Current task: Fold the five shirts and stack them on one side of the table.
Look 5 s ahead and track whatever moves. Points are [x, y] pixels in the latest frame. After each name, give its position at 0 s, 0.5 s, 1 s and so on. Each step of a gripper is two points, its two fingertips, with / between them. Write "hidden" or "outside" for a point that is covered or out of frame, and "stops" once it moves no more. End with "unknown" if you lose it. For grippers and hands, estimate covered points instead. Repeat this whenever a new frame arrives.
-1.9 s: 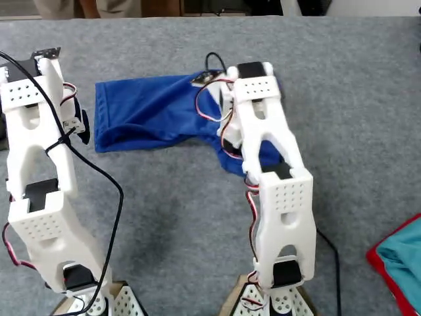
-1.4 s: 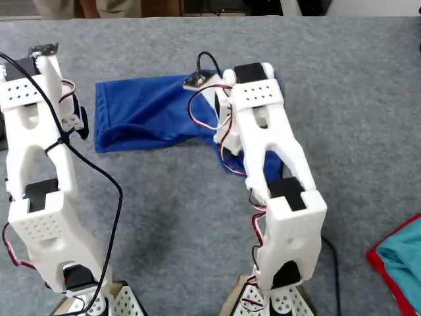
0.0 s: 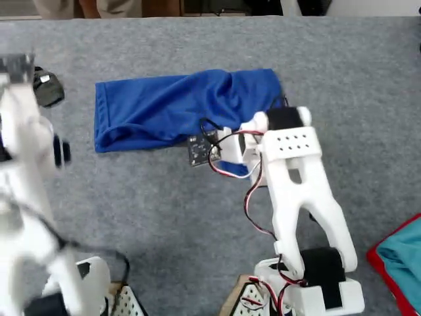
left gripper: [68, 162]/[59, 165] [70, 208]/[66, 212] [69, 196]/[64, 199] [66, 191]/[61, 195] [63, 193]/[58, 196] [63, 193]/[58, 196] [63, 194]/[58, 197] [63, 194]/[58, 197] [63, 194]/[58, 197] [62, 183]/[56, 187] [80, 140]/[66, 139]
right gripper: [267, 188]/[267, 171] [262, 195]/[262, 178] [260, 197]/[260, 177] [261, 194]/[261, 172] [263, 186]/[263, 166] [263, 172]/[263, 164] [262, 129]/[262, 123] [254, 111]/[254, 105] [253, 107]/[255, 96] [258, 109]/[262, 92] [281, 125]/[289, 110]

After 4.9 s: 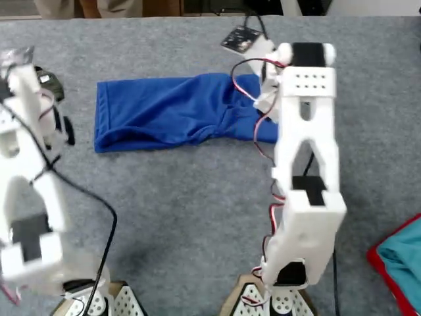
left gripper: [72, 144]/[59, 142] [112, 124]/[92, 126] [140, 127]/[113, 131] [141, 132]/[118, 135] [136, 127]/[114, 130] [124, 135]/[110, 136] [116, 141]/[107, 141] [112, 139]/[103, 139] [107, 130]/[97, 131] [108, 125]/[93, 129] [110, 121]/[90, 127]
right gripper: [276, 122]/[285, 107] [298, 136]/[307, 124] [300, 139]/[310, 128] [295, 138]/[306, 127] [288, 136]/[300, 125] [257, 122]/[269, 112] [240, 117]/[252, 108] [246, 120]/[258, 114] [254, 117]/[265, 111] [260, 111]/[271, 105] [266, 105]/[277, 99]

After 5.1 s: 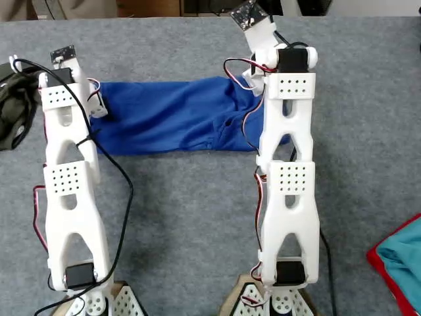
blue shirt: [187, 116] [186, 116] [184, 118] [184, 118] [183, 118] [178, 118] [177, 118] [183, 118] [200, 116] [220, 111] [227, 109]
left gripper: [110, 120]/[89, 126] [105, 123]/[86, 128] [102, 126]/[83, 129] [97, 126]/[80, 129] [95, 126]/[78, 129] [89, 128]/[80, 130] [87, 128]/[81, 129] [117, 115]/[110, 116] [174, 109]/[168, 109] [230, 113]/[224, 113] [238, 96]/[232, 96]
right gripper: [267, 103]/[278, 97] [267, 103]/[278, 97] [267, 103]/[278, 97] [267, 103]/[278, 97] [267, 103]/[278, 97] [267, 103]/[278, 97] [267, 103]/[278, 97] [271, 101]/[282, 95] [297, 91]/[310, 86] [351, 87]/[364, 84] [357, 87]/[370, 85]

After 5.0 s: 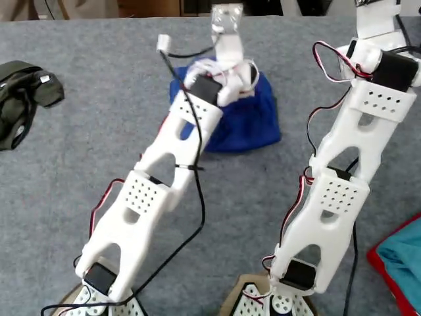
blue shirt: [227, 109] [230, 109] [234, 112] [237, 113] stops
left gripper: [238, 96]/[232, 96] [228, 79]/[221, 80] [270, 119]/[254, 118] [227, 82]/[207, 86] [164, 80]/[148, 87] [106, 82]/[91, 91] [83, 147]/[73, 149] [72, 178]/[64, 179] [65, 189]/[58, 191] stops
right gripper: [357, 87]/[370, 85] [357, 87]/[370, 85] [357, 87]/[370, 85] [357, 87]/[370, 85] [284, 89]/[297, 87] [248, 93]/[262, 92] [239, 92]/[255, 94] [231, 100]/[247, 104] [226, 106]/[241, 111] [234, 107]/[243, 110] [245, 108]/[252, 111]

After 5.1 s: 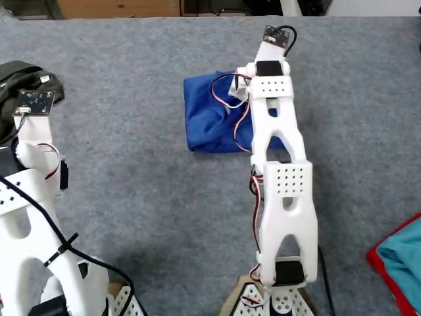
left gripper: [65, 188]/[58, 190] [65, 188]/[58, 190] [65, 188]/[58, 190] [66, 191]/[58, 192] [66, 192]/[59, 193] [68, 196]/[61, 197] [70, 201]/[63, 202] [72, 203]/[65, 205] [73, 205]/[66, 207] [73, 207]/[66, 208] [74, 212]/[67, 213]
right gripper: [247, 109]/[253, 111] [261, 117]/[267, 119] [274, 126]/[281, 127] [278, 138]/[285, 140] [274, 119]/[289, 122] [261, 93]/[276, 100] [260, 83]/[270, 91] [275, 76]/[281, 81] [279, 76]/[287, 84] [271, 88]/[281, 100] [269, 120]/[275, 134]

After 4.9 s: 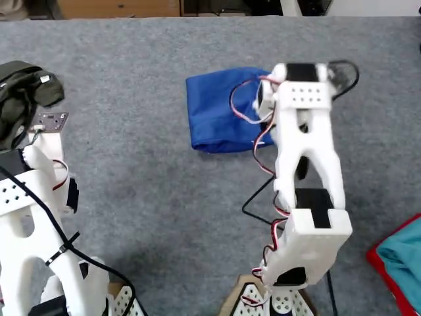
blue shirt: [239, 109] [239, 109] [239, 110] [239, 105] [238, 106] [240, 106] [242, 107] [273, 110] [348, 134] [407, 190] [416, 203]
gray felt mat: [210, 167] [210, 167] [210, 167] [210, 157] stops
teal and red shirt stack: [403, 263] [403, 263] [403, 263] [399, 252] [401, 255] stops
right gripper: [270, 117]/[276, 129] [266, 132]/[270, 151] [264, 132]/[270, 149] [267, 133]/[269, 140] [264, 119]/[267, 125] [273, 119]/[275, 125] [281, 119]/[283, 124] [318, 109]/[320, 115] [384, 134]/[386, 140] [420, 204]/[420, 210] outside

